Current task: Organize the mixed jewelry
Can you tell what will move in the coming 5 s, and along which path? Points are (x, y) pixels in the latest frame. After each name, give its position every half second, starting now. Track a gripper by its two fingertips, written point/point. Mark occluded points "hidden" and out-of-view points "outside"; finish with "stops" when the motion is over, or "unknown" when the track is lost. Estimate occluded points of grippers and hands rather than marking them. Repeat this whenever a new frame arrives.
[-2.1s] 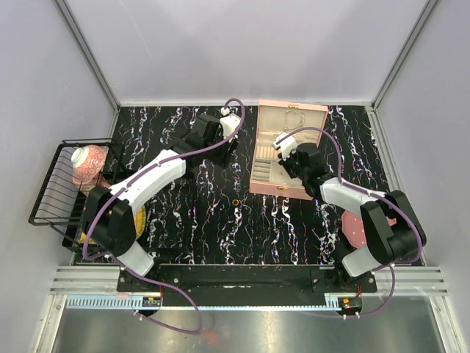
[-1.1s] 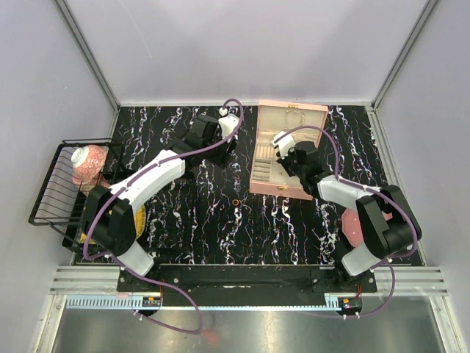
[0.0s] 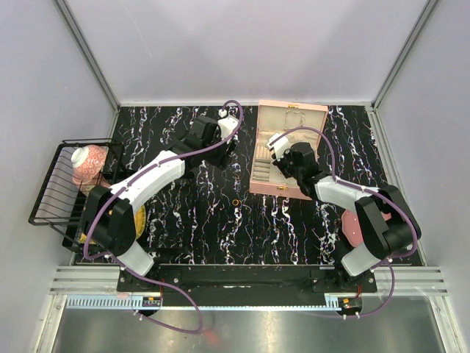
robot's left gripper: (218, 152)/(230, 161) (218, 154)/(230, 162) (218, 154)/(230, 162) (218, 154)/(230, 163) (218, 154)/(231, 163) (219, 156)/(231, 164) (233, 184)/(240, 196) (230, 201)/(234, 213) (238, 200)/(243, 210) (237, 203)/(242, 212) (237, 204)/(241, 212)
robot's right gripper: (279, 162)/(280, 161) (281, 157)/(282, 156) (282, 157)/(283, 157) (283, 161)/(284, 161) (284, 162)/(284, 161) (284, 155)/(287, 153) (289, 155)/(295, 150) (299, 162)/(305, 158) (311, 161)/(315, 159) stops

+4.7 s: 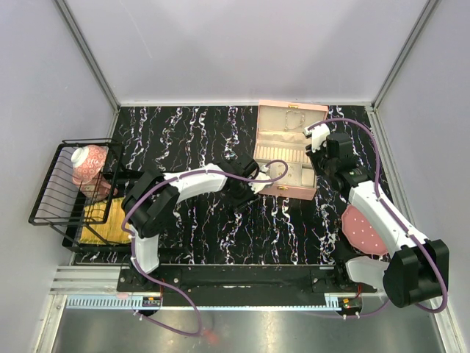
small gold ring: hidden hidden hidden hidden (252, 190) (258, 176) (260, 175) (258, 178) stops
robot's left gripper: (237, 204)/(242, 212) (238, 205)/(241, 211) (239, 205)/(239, 206) (242, 213)/(242, 213) (255, 194)/(255, 194) (262, 165)/(262, 165) (261, 173)/(261, 173) (260, 176)/(260, 176) stops
robot's right gripper: (313, 161)/(317, 159) (313, 162)/(317, 160) (314, 161)/(317, 160) (312, 163)/(315, 162) (298, 157)/(302, 155) (285, 157)/(291, 147) (274, 167)/(280, 146) (267, 176)/(271, 154) (262, 183)/(263, 161) (259, 182)/(260, 169) (259, 180)/(259, 173)

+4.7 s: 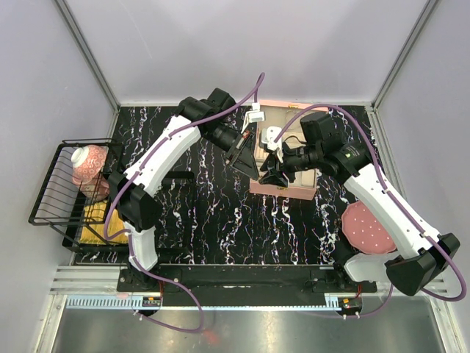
robot's left gripper: (258, 177)/(258, 177) (259, 177)/(259, 177) (258, 176)/(258, 176) (251, 168)/(252, 174) (251, 164)/(253, 176) (255, 158)/(257, 168) (257, 162)/(259, 170) (258, 163)/(260, 170) (260, 165)/(261, 169) stops
robot's right gripper: (259, 181)/(260, 171) (259, 179)/(259, 176) (260, 179)/(260, 179) (262, 177)/(262, 177) (261, 175)/(261, 175) (260, 173)/(260, 173) (261, 170)/(261, 170) stops

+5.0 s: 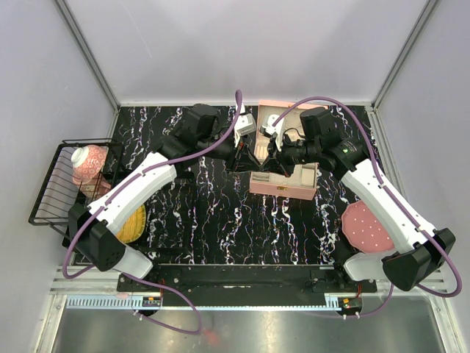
robot's left gripper: (261, 167)/(261, 169) (261, 167)/(261, 168) (260, 167)/(261, 170) (261, 168)/(261, 168) (262, 165)/(262, 165) (258, 146)/(258, 146) (255, 135)/(255, 135) (258, 130)/(258, 130) (265, 140)/(265, 140) (265, 147)/(265, 147) (268, 149)/(268, 149)
robot's right gripper: (261, 168)/(261, 168) (261, 168)/(261, 168) (261, 168)/(261, 168) (262, 168)/(262, 168) (262, 171)/(264, 166) (281, 155)/(284, 150) (305, 140)/(309, 137) (306, 146)/(310, 144) (305, 153)/(309, 150) stops

